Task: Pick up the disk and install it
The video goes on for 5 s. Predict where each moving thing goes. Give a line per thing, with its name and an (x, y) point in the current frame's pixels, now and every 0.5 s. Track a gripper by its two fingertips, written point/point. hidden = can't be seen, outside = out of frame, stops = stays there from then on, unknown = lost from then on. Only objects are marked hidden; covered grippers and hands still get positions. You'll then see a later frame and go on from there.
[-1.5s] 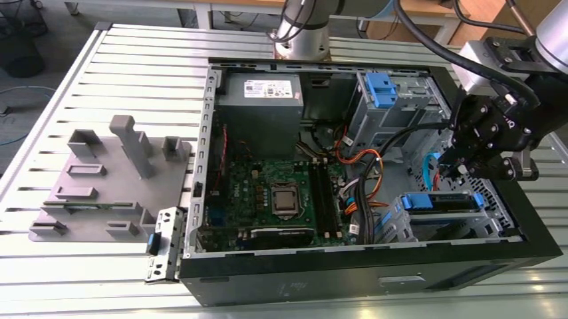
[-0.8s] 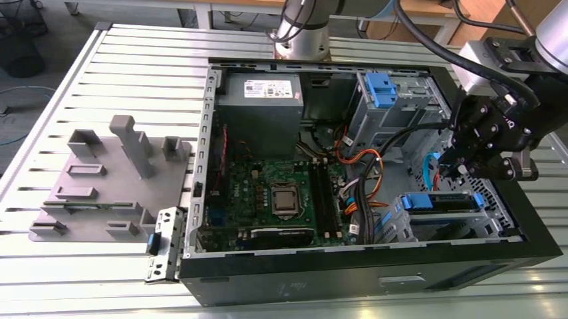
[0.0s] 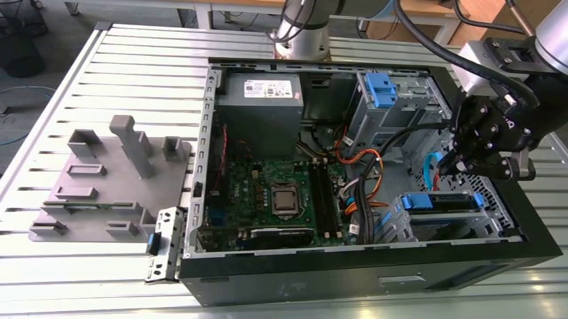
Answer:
gripper: (448, 166)/(449, 170) (447, 167)/(448, 171) (447, 168)/(449, 172) (448, 171)/(450, 175) (450, 174)/(452, 178) (452, 178)/(454, 182) (453, 180)/(454, 184) (455, 180)/(457, 184) stops

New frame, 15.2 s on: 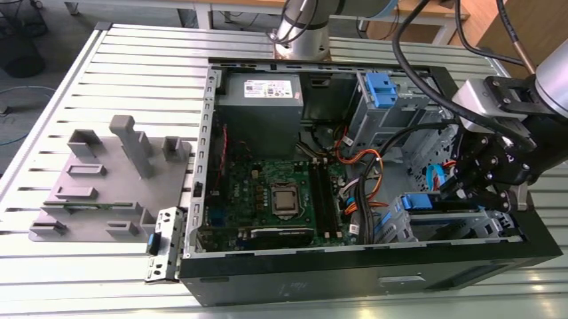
gripper: (449, 192)/(451, 196) (449, 192)/(451, 196) (447, 188)/(452, 201) (449, 186)/(454, 200) (453, 182)/(458, 196) (457, 178)/(462, 192) (458, 178)/(464, 192) (461, 178)/(466, 192) (467, 178)/(473, 192) stops

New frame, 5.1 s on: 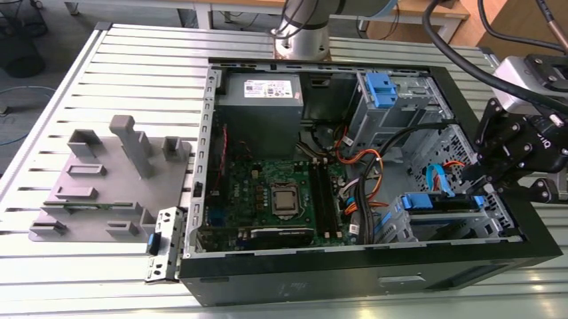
gripper: (469, 178)/(475, 192) (472, 178)/(478, 191) (471, 177)/(477, 190) (470, 174)/(476, 187) (468, 170)/(473, 183) (466, 167)/(472, 180) (466, 167)/(472, 180) (466, 166)/(471, 179) (464, 164)/(469, 177) (462, 161)/(467, 174) (460, 160)/(465, 172)

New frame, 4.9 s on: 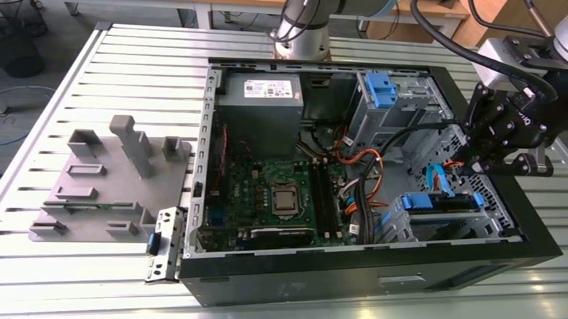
gripper: (460, 160)/(465, 172) (461, 160)/(466, 172) (465, 160)/(470, 172) (470, 161)/(476, 173) (471, 161)/(476, 173) (473, 161)/(478, 173) (472, 163)/(477, 175) (472, 163)/(477, 175) (473, 167)/(475, 171) stops

